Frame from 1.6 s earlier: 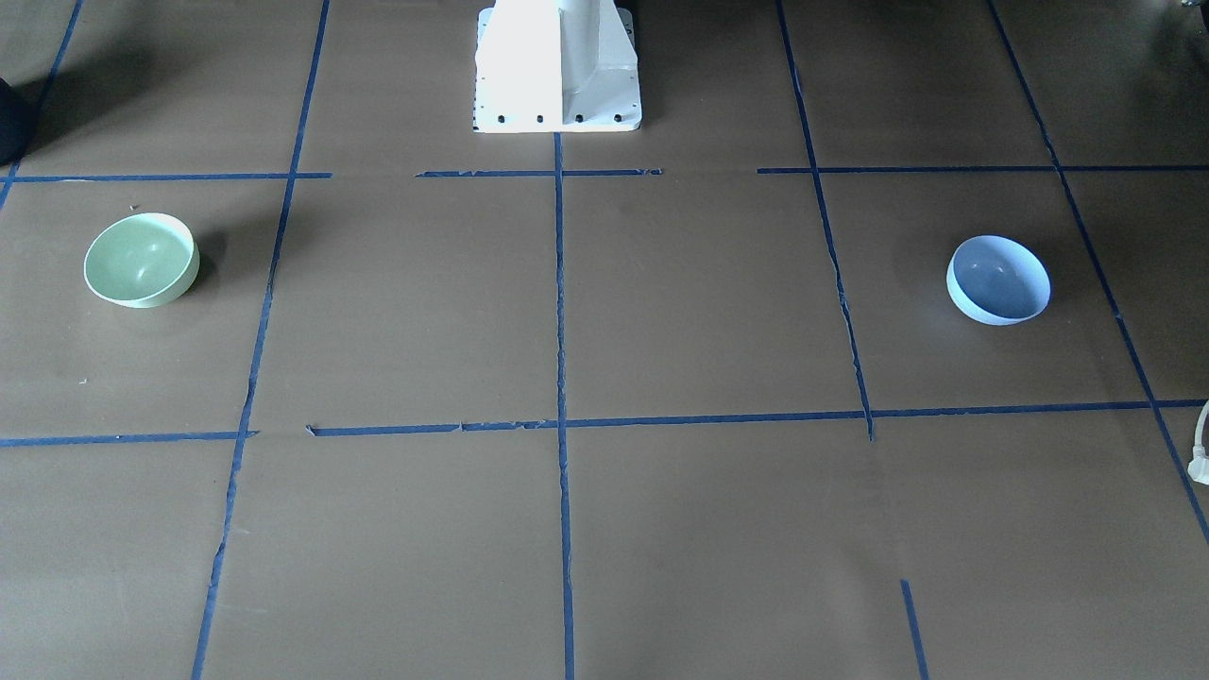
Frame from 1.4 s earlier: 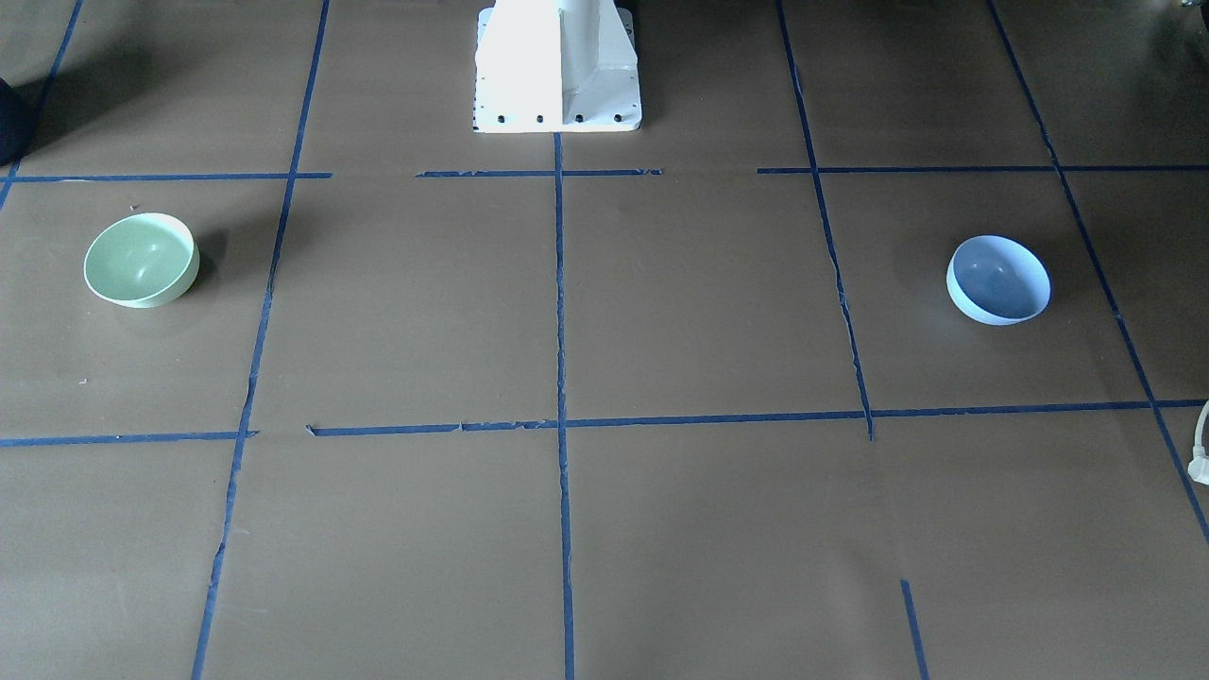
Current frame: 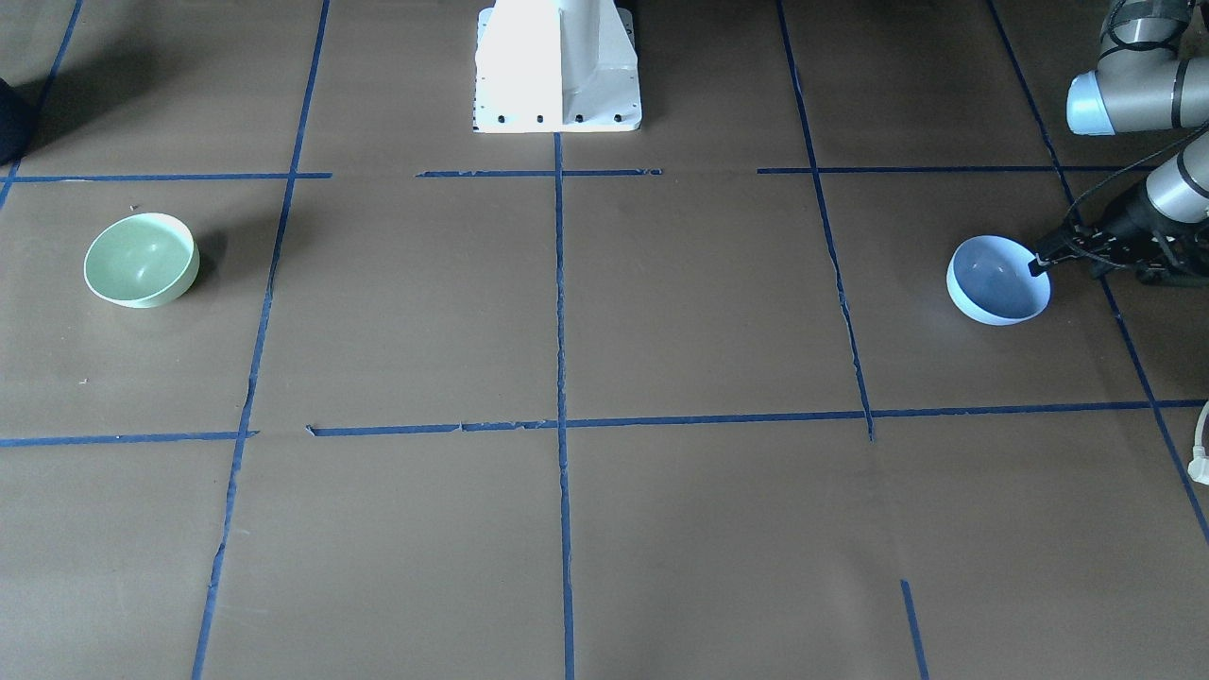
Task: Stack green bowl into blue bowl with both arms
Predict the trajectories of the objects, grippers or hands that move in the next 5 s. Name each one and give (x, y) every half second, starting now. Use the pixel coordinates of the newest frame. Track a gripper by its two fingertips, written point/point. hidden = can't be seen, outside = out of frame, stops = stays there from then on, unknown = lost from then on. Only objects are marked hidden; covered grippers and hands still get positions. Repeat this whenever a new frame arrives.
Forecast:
blue bowl: (997, 280) (870, 282) (742, 283) (625, 285) (592, 279) (558, 273) stops
green bowl: (142, 261) (142, 261) (142, 261) (142, 261) (142, 261) (142, 261) (142, 261) (142, 261) (151, 260) (194, 257) (237, 255)
robot's left gripper: (1085, 273)/(1029, 270) (1025, 281)/(987, 278) (846, 302)/(844, 302) (657, 283)/(654, 283) (614, 272)/(611, 272) (606, 267)/(595, 268) (638, 248)/(579, 243) (655, 244)/(595, 237) (656, 246)/(596, 240) (656, 244)/(596, 237) (661, 239)/(602, 231)
robot's right gripper: outside outside outside outside outside outside outside (62, 285)/outside (109, 257)/(50, 270) (132, 260)/(75, 272) (160, 278)/(148, 281)

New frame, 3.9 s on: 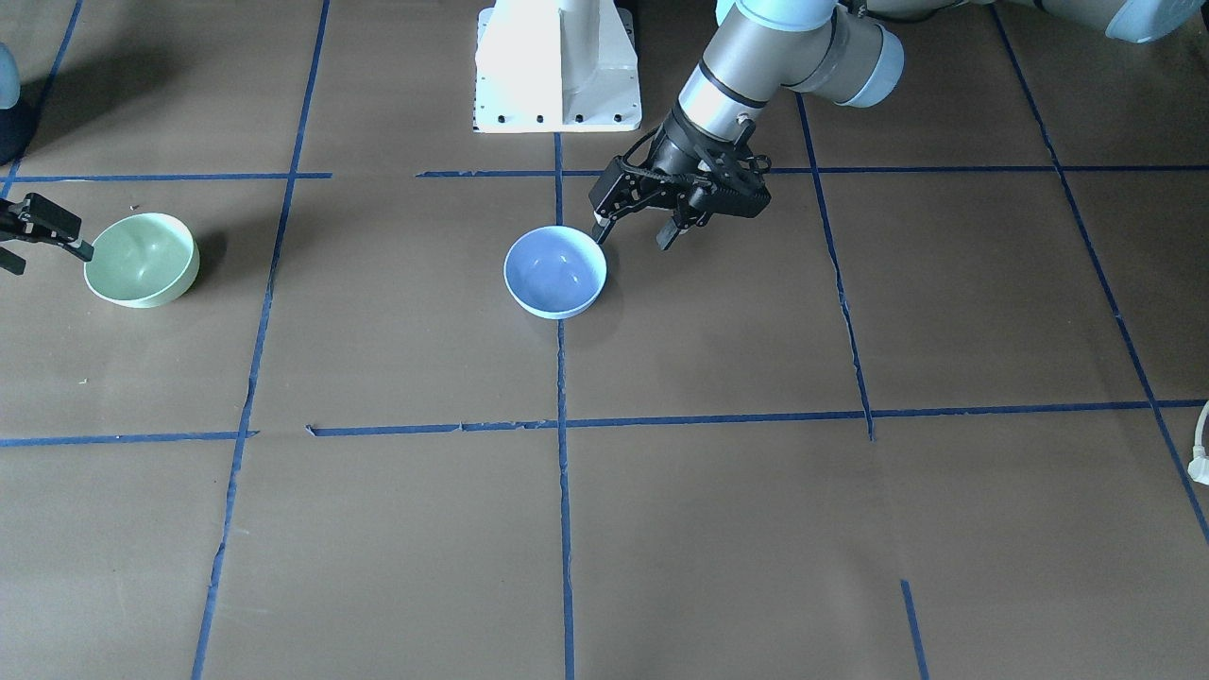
green bowl: (142, 261) (185, 258) (228, 255) (281, 252) (405, 243) (529, 234) (557, 247) (562, 266) stops
robot's left gripper: (656, 246)/(596, 240) (656, 244)/(596, 238) (658, 240)/(599, 232) (671, 235)/(611, 225) (695, 228)/(635, 215) (700, 229)/(640, 216) (700, 230)/(640, 217) (705, 231)/(646, 219) (777, 253)/(717, 246) (966, 264)/(901, 256) (1166, 267)/(1096, 250)
robot's right gripper: (102, 260)/(43, 274) (129, 259)/(70, 271) (150, 273)/(125, 278) (263, 268)/(260, 269) (461, 232)/(458, 233) (517, 237)/(514, 237) (526, 256)/(521, 256) (526, 257)/(482, 259) (333, 270)/(270, 271) (42, 314)/outside outside

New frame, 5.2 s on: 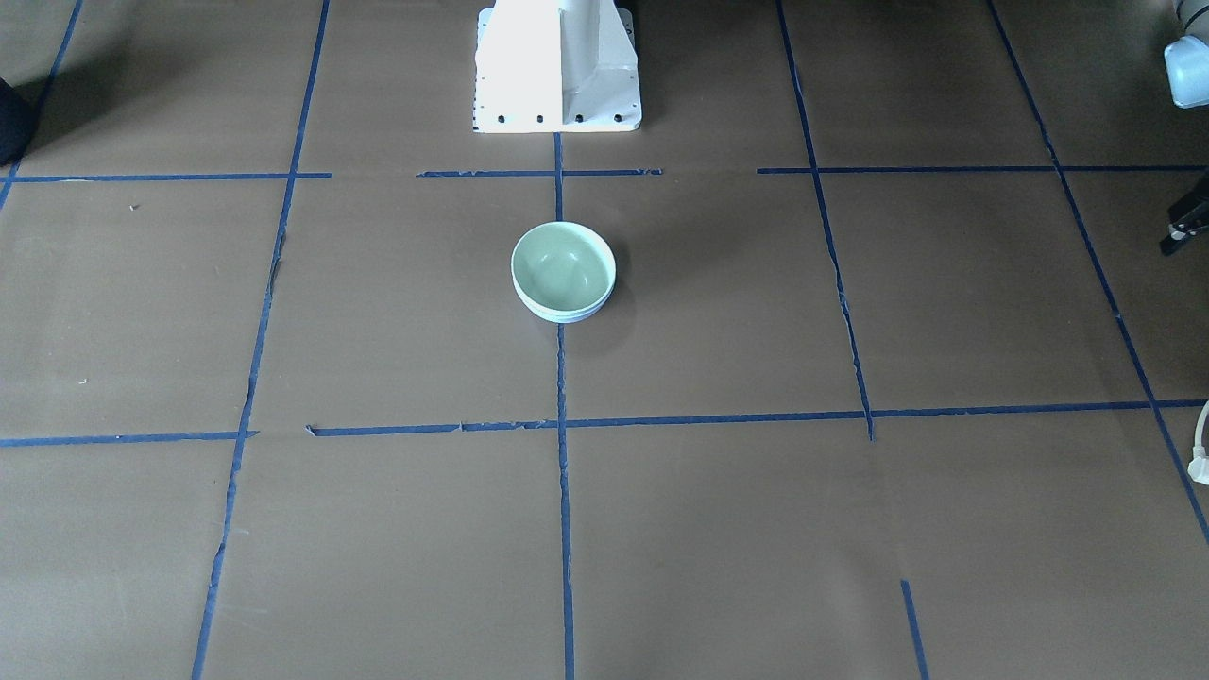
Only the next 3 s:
robot's left gripper: outside/(1159, 251) outside outside outside outside/(1207, 183) outside/(1193, 177) outside/(1193, 181)

